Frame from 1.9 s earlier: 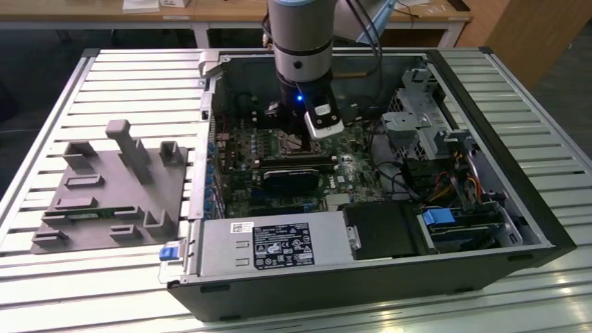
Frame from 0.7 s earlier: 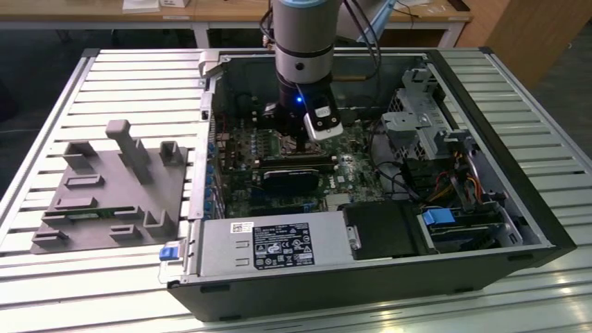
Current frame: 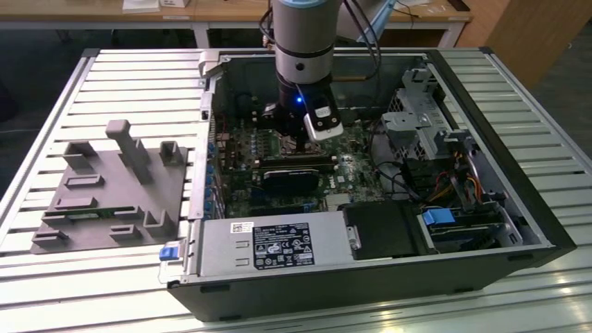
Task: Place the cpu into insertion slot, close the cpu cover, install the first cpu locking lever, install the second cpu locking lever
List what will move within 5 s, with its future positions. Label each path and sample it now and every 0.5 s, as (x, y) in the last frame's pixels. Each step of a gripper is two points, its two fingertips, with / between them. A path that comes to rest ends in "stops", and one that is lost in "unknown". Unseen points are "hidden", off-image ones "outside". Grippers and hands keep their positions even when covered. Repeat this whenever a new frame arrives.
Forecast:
gripper: (302, 153)/(302, 153) (301, 153)/(301, 153) (300, 152)/(300, 152) (298, 153)/(298, 153) (296, 155)/(296, 155) (294, 156)/(293, 156) (291, 155)/(291, 155) stops

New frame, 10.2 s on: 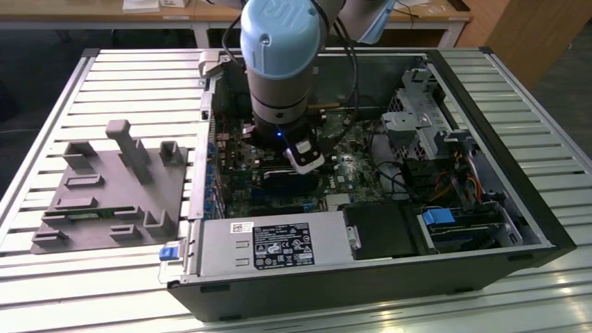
gripper: (281, 158)/(281, 158) (281, 158)/(280, 158) (280, 159)/(280, 159) (279, 160)/(279, 160) (280, 162)/(279, 162) (280, 162)/(279, 162) (280, 159)/(279, 159) (280, 155)/(279, 155) (282, 155)/(282, 155) (289, 154)/(289, 154) (296, 154)/(296, 154)

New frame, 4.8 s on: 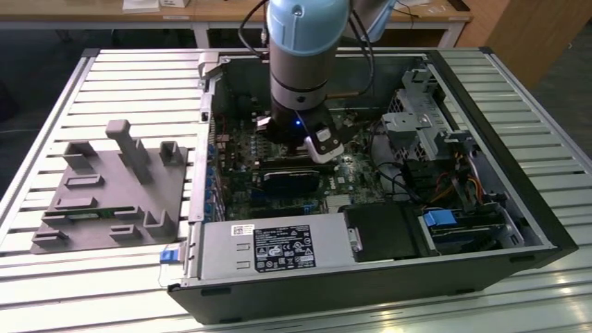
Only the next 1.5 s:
gripper: (293, 154)/(293, 154) (299, 153)/(299, 153) (300, 148)/(300, 148) (300, 143)/(300, 143)

